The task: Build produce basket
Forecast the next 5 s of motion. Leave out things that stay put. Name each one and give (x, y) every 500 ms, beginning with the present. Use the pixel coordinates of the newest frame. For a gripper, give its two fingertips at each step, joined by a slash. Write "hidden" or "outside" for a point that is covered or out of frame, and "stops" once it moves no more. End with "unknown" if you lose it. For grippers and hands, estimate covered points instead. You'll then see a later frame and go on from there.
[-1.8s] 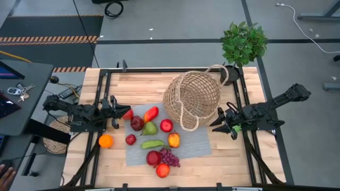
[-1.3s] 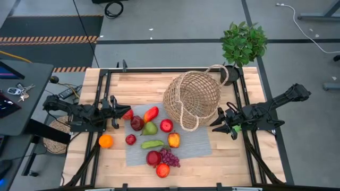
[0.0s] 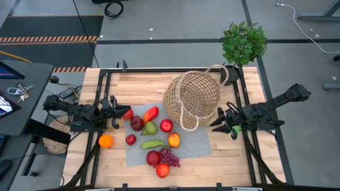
robot's right gripper: (212, 130)/(210, 126) (210, 126)/(209, 122) (216, 111)/(214, 106) (215, 105)/(214, 101) (216, 109)/(214, 104) (211, 117)/(210, 112) (207, 129)/(205, 123) (191, 145)/(190, 138) (179, 158)/(176, 148) (174, 161)/(171, 145) (177, 157)/(169, 143)

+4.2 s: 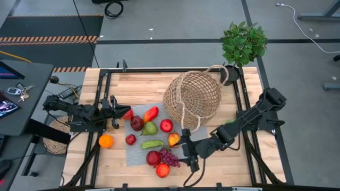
yellow and red apple: (174, 140) (174, 140) (174, 140) (174, 140) (174, 140) (174, 140) (174, 140) (172, 140) (169, 131) (166, 115) (181, 96)
robot's right gripper: (175, 161)/(172, 147) (174, 161)/(169, 146) (178, 153)/(169, 141) (182, 150)/(171, 141) (182, 142)/(170, 137) (180, 143)/(167, 139) (182, 141)/(170, 138) (179, 142)/(168, 138) (169, 137)/(159, 129) (166, 123)/(159, 109) (183, 103)/(183, 85)

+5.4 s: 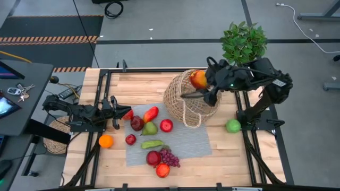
yellow and red apple: (199, 80) (196, 75) (193, 82) (191, 92) (193, 90) (193, 88) (194, 84) (196, 84) (199, 87) (202, 87) (202, 87)
robot's right gripper: (196, 91)/(202, 77) (189, 85)/(200, 78) (188, 88)/(199, 80) (195, 100)/(192, 85) (201, 85)/(191, 76) (199, 88)/(192, 76) (197, 92)/(197, 77) (195, 92)/(197, 76) (196, 96)/(200, 81) (197, 93)/(202, 80) (197, 95)/(201, 83)

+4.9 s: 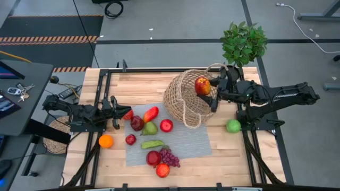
yellow and red apple: (202, 86) (201, 89) (202, 86) (201, 84) (195, 89) (190, 93) (192, 95) (197, 96) (202, 97) stops
robot's right gripper: (197, 95)/(201, 82) (197, 100)/(198, 88) (196, 96)/(198, 85) (196, 90)/(202, 81) (191, 94)/(198, 86) (188, 101)/(194, 91) (188, 107)/(193, 97) (188, 106)/(194, 95) (180, 89)/(186, 77) (164, 95)/(170, 82) (146, 112)/(149, 97)

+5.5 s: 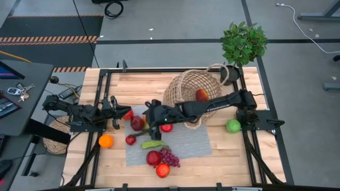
dark red pomegranate: (154, 158) (154, 158) (154, 158) (154, 158) (154, 158) (155, 156) (157, 154) (157, 149) (159, 138) (168, 122) (177, 107)
robot's right gripper: (142, 130)/(143, 115) (143, 153)/(142, 137) (145, 163)/(144, 147) (147, 168)/(145, 152) (150, 167)/(148, 151) (153, 162)/(151, 148) (155, 158)/(153, 145) (154, 155)/(153, 141) (151, 147)/(152, 132) (159, 130)/(163, 114) (173, 109)/(179, 95)

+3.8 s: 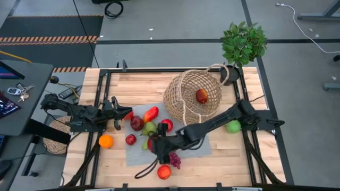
dark red pomegranate: (156, 144) (165, 129) (174, 113) (182, 101) (188, 95) (191, 93) (194, 89) (198, 88) (203, 88) (207, 90) (206, 96)
robot's right gripper: (152, 152)/(152, 137) (155, 137)/(158, 121) (167, 117)/(172, 101) (177, 103)/(183, 90) (182, 101)/(189, 86) (187, 102)/(187, 87) (191, 96)/(187, 86) (195, 96)/(194, 83) (196, 96)/(197, 82) (204, 95)/(210, 81) (203, 98)/(211, 87)

